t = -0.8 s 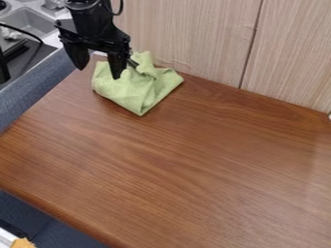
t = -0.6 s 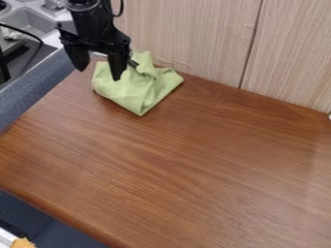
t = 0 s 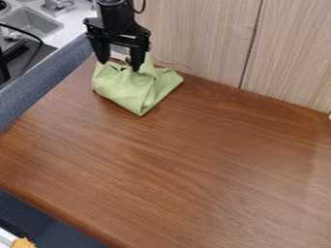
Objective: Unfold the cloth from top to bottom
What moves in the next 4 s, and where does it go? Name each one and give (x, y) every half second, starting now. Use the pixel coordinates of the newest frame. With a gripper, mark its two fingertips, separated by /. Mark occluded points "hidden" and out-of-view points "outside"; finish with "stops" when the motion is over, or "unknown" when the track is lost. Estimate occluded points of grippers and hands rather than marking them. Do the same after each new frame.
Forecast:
light green cloth: (136, 84) (136, 84) (136, 84) (136, 84) (136, 83) (134, 86) (125, 96) (119, 104) (117, 107)
black robot gripper: (103, 64)/(136, 71) (119, 69)/(147, 75) (125, 69)/(144, 73) (131, 69)/(141, 72) (129, 61)/(134, 62) (102, 82)/(107, 83) (71, 114)/(77, 116) (61, 152)/(67, 153) (54, 162)/(62, 163)

